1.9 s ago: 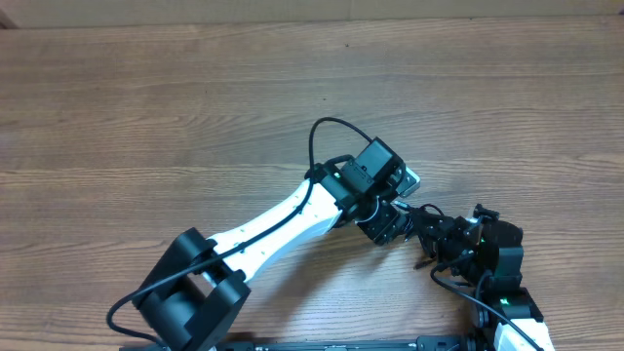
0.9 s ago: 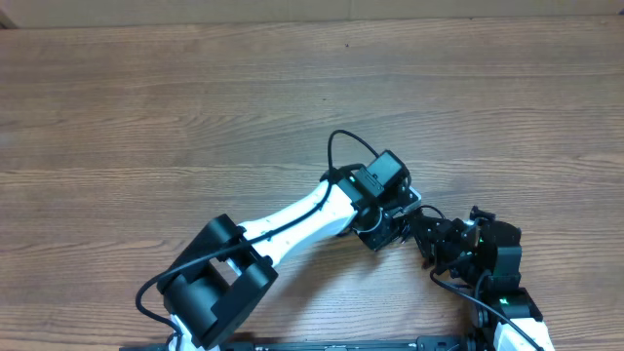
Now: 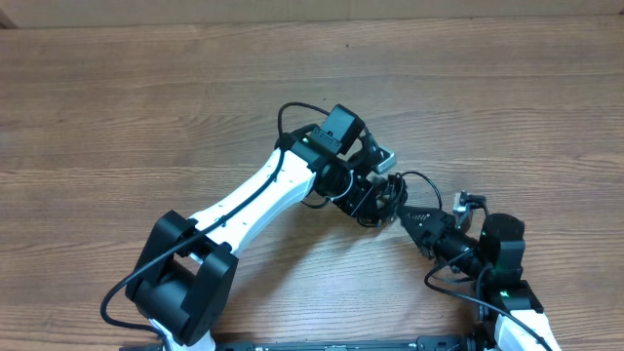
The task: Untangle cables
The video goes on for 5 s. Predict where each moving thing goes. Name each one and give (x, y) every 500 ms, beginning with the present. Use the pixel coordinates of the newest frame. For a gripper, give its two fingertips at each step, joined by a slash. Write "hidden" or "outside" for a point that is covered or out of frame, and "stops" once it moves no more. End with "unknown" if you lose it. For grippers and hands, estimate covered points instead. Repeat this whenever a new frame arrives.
tangled black cable bundle: (393, 199) (395, 204) (396, 208) (397, 210) (388, 215) (369, 218) (344, 202) (332, 183) (353, 193) (371, 205) (365, 203)
robot's left gripper: (374, 208)/(374, 208) (380, 211)/(380, 211) (385, 215)/(385, 215) (389, 217)/(390, 218) (382, 217)/(382, 217) (358, 192)/(358, 192) (319, 178)/(320, 178) (312, 166)/(313, 166) (345, 178)/(345, 178) (361, 188)/(361, 188) (350, 188)/(350, 188)
robot's right gripper: (399, 210)/(403, 218) (398, 199)/(404, 205) (397, 199)/(399, 201) (398, 199)/(399, 200) (399, 207)/(399, 207) (402, 226)/(402, 226) (402, 224)/(402, 224) (408, 216)/(412, 226) (382, 210)/(389, 226) (370, 204)/(375, 219) (377, 205)/(377, 205)

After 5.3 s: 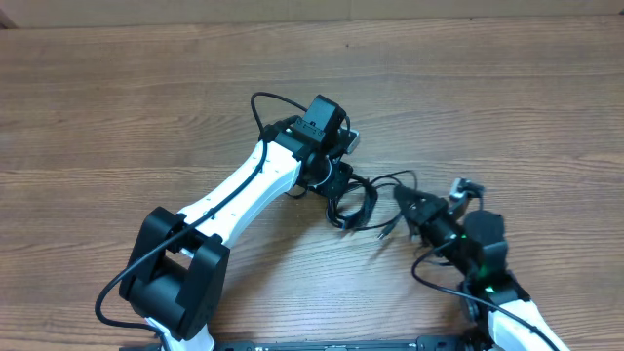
tangled black cable bundle: (362, 203) (377, 210) (389, 224) (397, 237) (396, 229) (375, 200) (366, 188) (375, 180) (383, 183) (380, 184) (376, 188)
robot's left gripper: (337, 186)/(337, 186) (366, 205)/(366, 205) (377, 225)/(377, 225) (404, 245)/(404, 245) (398, 223)/(398, 223) (370, 177)/(370, 177) (355, 169)/(355, 169) (372, 162)/(372, 162) (381, 170)/(381, 170) (377, 169)/(377, 169) (328, 165)/(359, 170)
robot's right gripper: (398, 189)/(398, 189) (418, 181)/(418, 181) (436, 176)/(436, 178) (427, 193)/(427, 196) (418, 192)/(425, 212) (407, 190)/(416, 219) (390, 195)/(404, 218) (378, 202)/(392, 218) (378, 197)/(386, 199) (380, 197)/(380, 197) (375, 212)/(375, 212)

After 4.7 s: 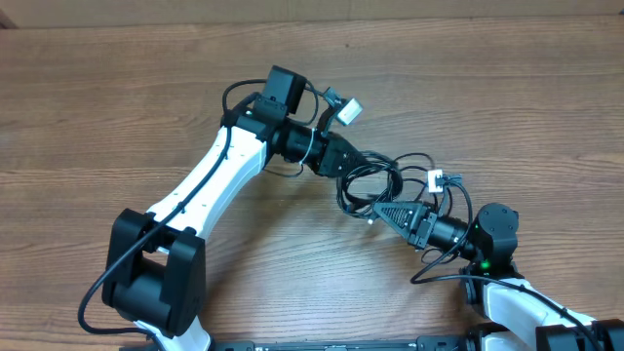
tangled black cable bundle: (376, 184) (376, 191) (376, 199) (363, 214) (357, 221) (354, 206) (351, 191) (344, 178) (301, 173) (293, 188) (315, 205)
robot's left gripper: (369, 166)/(371, 167) (315, 162)/(351, 166) (336, 151)/(357, 170) (363, 164)/(376, 196) (367, 197)/(367, 199) (373, 181)/(374, 182) (338, 155)/(340, 155) (335, 153)/(336, 153) (271, 131)/(273, 132) (265, 174)/(267, 174) (305, 177)/(306, 178)
robot's right gripper: (376, 204)/(376, 204) (375, 216)/(375, 216) (379, 220)/(379, 220) (371, 231)/(371, 231) (369, 235)/(369, 235) (369, 235)/(369, 234) (368, 237)/(368, 237) (371, 223)/(375, 222) (384, 180)/(393, 183) (424, 160)/(445, 164) (368, 208)/(379, 194)

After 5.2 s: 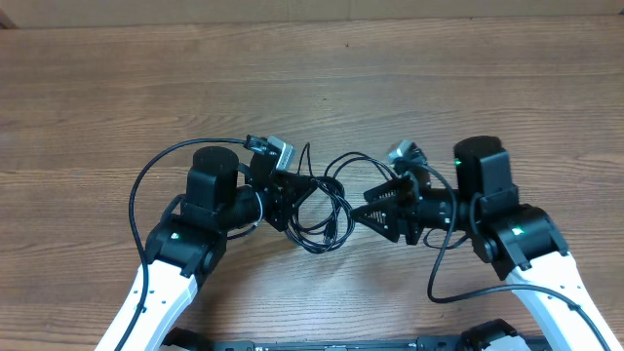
tangled black cable bundle: (323, 208) (320, 211) (315, 215) (307, 227) (286, 215) (291, 217) (297, 223) (299, 222) (298, 217) (297, 212) (302, 209)
robot's left gripper: (312, 182)/(313, 183) (314, 184)/(316, 185) (314, 183)/(316, 183) (288, 189)/(289, 189) (256, 187)/(257, 187) (293, 182)/(294, 183) (299, 187)/(300, 188) (296, 186)/(297, 186) (263, 183)/(264, 183) (284, 181)/(285, 181) (290, 177)/(291, 177)
robot's right gripper: (356, 212)/(366, 197) (329, 206)/(337, 197) (328, 208)/(328, 207) (326, 221)/(326, 221) (360, 189)/(360, 189) (352, 193)/(367, 185) (321, 214)/(334, 203) (326, 210)/(326, 210) (421, 195)/(426, 198) (362, 181)/(384, 181) (329, 211)/(341, 202)

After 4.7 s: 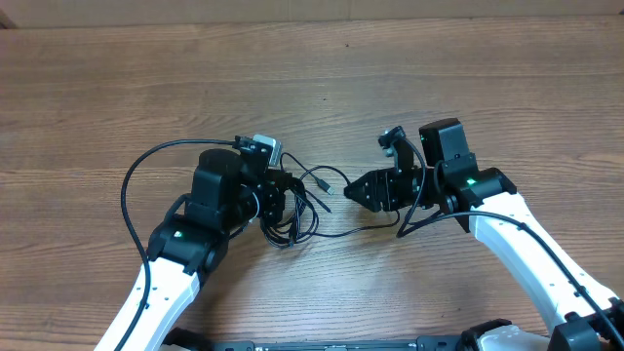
tangled black cable bundle: (296, 210) (307, 209) (315, 209) (315, 210) (316, 209) (319, 208) (318, 207) (312, 207) (312, 207) (313, 208) (323, 203)
robot's left gripper: (286, 175)/(288, 176) (296, 176)/(297, 176) (310, 174)/(311, 174) (312, 174)/(313, 174) (312, 174)/(313, 174) (313, 167)/(314, 167) (287, 171)/(288, 171) (283, 170)/(284, 170) (289, 170)/(290, 170) (299, 172)/(299, 172) (304, 174)/(304, 174)
robot's right gripper: (348, 192)/(365, 188) (325, 215)/(338, 205) (325, 213)/(337, 203) (324, 213)/(337, 205) (328, 211)/(336, 206) (331, 208)/(331, 208) (395, 159)/(395, 159) (393, 171)/(401, 172) (342, 197)/(359, 187) (325, 199)/(342, 188) (361, 184)/(361, 184)

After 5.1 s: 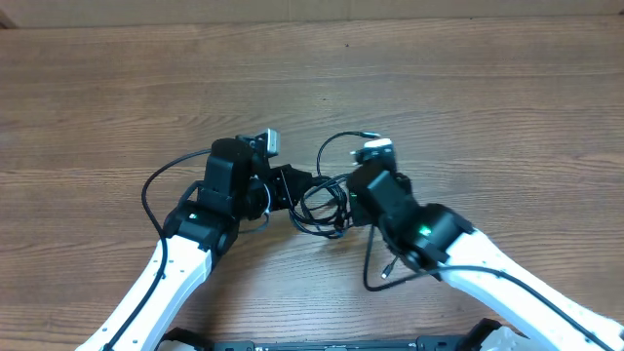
tangled black cable bundle: (326, 202) (333, 202) (335, 193) (338, 184) (335, 178) (334, 173) (332, 172) (328, 171) (324, 173) (321, 179) (318, 181)
robot's left gripper: (306, 178)/(306, 177) (300, 187)/(301, 187) (305, 166)/(305, 166) (308, 158)/(309, 158) (308, 152)/(308, 152) (310, 145)/(310, 145) (311, 144)/(311, 144) (307, 143)/(308, 143) (306, 148)/(306, 148) (303, 149)/(304, 149) (299, 152)/(299, 152)
robot's right gripper: (371, 182)/(371, 182) (505, 156)/(505, 156) (460, 147)/(478, 157) (386, 173)/(401, 171) (365, 195)/(379, 190) (349, 213)/(360, 211) (339, 212)/(348, 214) (335, 203)/(335, 203) (329, 204)/(330, 204) stops

